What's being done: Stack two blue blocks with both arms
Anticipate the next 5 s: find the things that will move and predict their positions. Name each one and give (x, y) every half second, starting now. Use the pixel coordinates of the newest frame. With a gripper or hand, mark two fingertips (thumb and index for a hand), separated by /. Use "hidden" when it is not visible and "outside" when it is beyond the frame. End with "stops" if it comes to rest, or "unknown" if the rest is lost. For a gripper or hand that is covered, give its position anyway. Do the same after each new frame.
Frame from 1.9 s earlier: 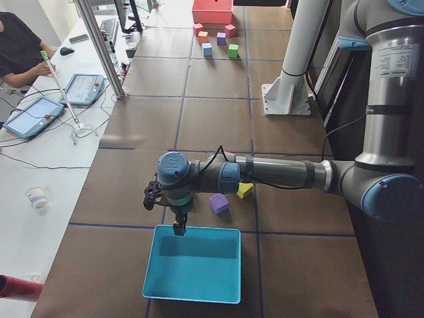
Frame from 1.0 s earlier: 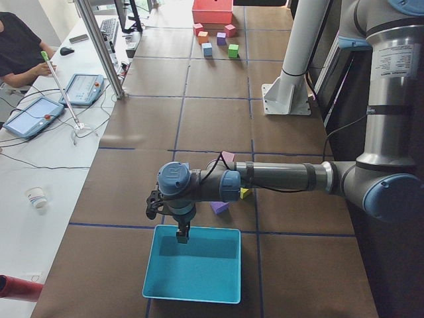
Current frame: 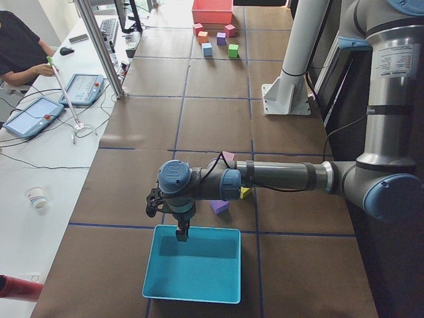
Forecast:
blue block: (207, 49) (207, 49) (207, 49) (207, 49) (207, 49) (207, 49) (206, 48) (206, 45) (205, 51) (206, 71) (208, 91)
smartphone: (79, 38) (79, 38) (79, 38) (79, 38) (77, 38) (73, 36) (65, 33) (53, 29) stops
hand on the left: (50, 65)/(54, 70) (47, 66)/(50, 69) (45, 68)/(47, 70) (43, 71)/(46, 73) stops
hand on the right: outside outside outside outside (61, 43)/(64, 39) (64, 38)/(68, 34) (61, 34)/(65, 31) (52, 31)/(56, 31) (48, 30)/(55, 33) (50, 31)/(57, 34) (53, 33)/(59, 35)
robot's right gripper: outside (203, 2)/outside (202, 24)/(201, 19) (205, 38)/(203, 33) (205, 47)/(204, 41) (206, 53)/(205, 46) (205, 53)/(204, 47) (203, 49)/(202, 45) (201, 52)/(200, 47) (204, 76)/(205, 71) (204, 95)/(205, 89)

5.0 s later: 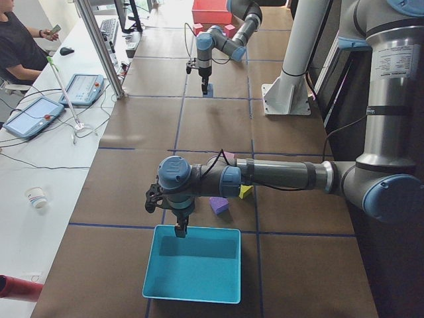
hand on the left: (42, 71)/(45, 73) (42, 71)/(45, 73) (42, 70)/(45, 72) (44, 67)/(47, 69) (46, 62)/(49, 65) (48, 59)/(51, 62) (47, 60)/(51, 63) stops
hand on the right: (52, 32)/(58, 35) (59, 34)/(64, 35) (66, 36)/(69, 35) outside outside outside outside outside outside outside outside
robot's left gripper: (185, 232)/(190, 208) (185, 232)/(190, 208) (185, 232)/(190, 208) (185, 232)/(189, 208) (180, 218)/(186, 195) (180, 190)/(186, 169) (190, 157)/(193, 140) (186, 164)/(188, 148) (184, 169)/(186, 154) (181, 172)/(183, 157) (182, 176)/(183, 160)
robot's right gripper: (204, 94)/(205, 88) (205, 97)/(206, 90) (205, 97)/(206, 89) (202, 94)/(204, 84) (196, 70)/(199, 61) (192, 37)/(193, 30) (188, 14)/(187, 8) (193, 3)/outside (196, 1)/outside stops

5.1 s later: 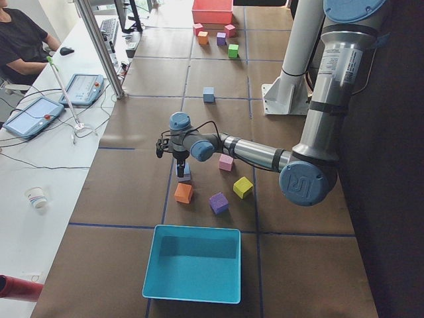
blue block: (183, 172) (183, 172) (183, 172) (183, 167) (184, 144) (185, 122) (193, 102) (201, 88) (205, 81) stops
robot's left gripper: (182, 177)/(183, 161) (183, 178)/(185, 162) (186, 178)/(187, 163) (185, 178)/(187, 165) (186, 166)/(186, 157) (186, 129)/(186, 122) (196, 107)/(197, 100) (201, 87)/(202, 81) (208, 85)/(209, 79) stops

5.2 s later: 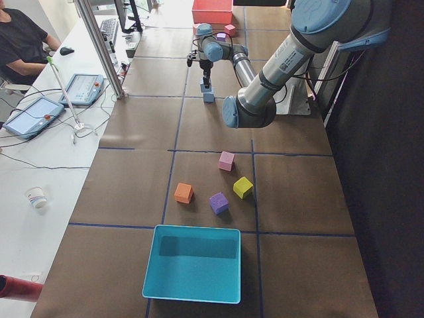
robot's left gripper: (207, 88)/(208, 82) (207, 89)/(208, 82) (207, 89)/(209, 79) (209, 82)/(211, 72) (209, 88)/(211, 77) (194, 110)/(199, 98) (182, 152)/(189, 136) (174, 215)/(182, 193) (181, 241)/(188, 217) (187, 245)/(191, 221) (187, 245)/(191, 221)

